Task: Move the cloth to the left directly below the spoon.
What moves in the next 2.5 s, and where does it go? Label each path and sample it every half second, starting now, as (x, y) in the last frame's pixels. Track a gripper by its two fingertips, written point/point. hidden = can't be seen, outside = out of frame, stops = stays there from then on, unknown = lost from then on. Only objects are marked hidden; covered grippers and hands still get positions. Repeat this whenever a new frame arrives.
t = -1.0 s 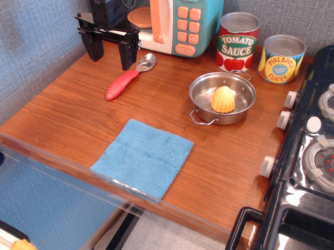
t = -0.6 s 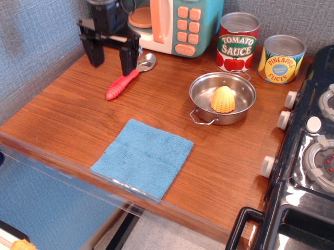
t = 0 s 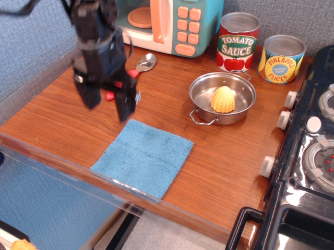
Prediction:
blue cloth: (143, 157) (143, 157) (143, 157) (146, 150) (105, 132) (77, 124)
black robot gripper: (92, 108)/(124, 121) (107, 144)/(140, 162) (124, 161)/(154, 181) (128, 153)/(157, 170) (88, 135)/(117, 149) (56, 118)/(83, 130)

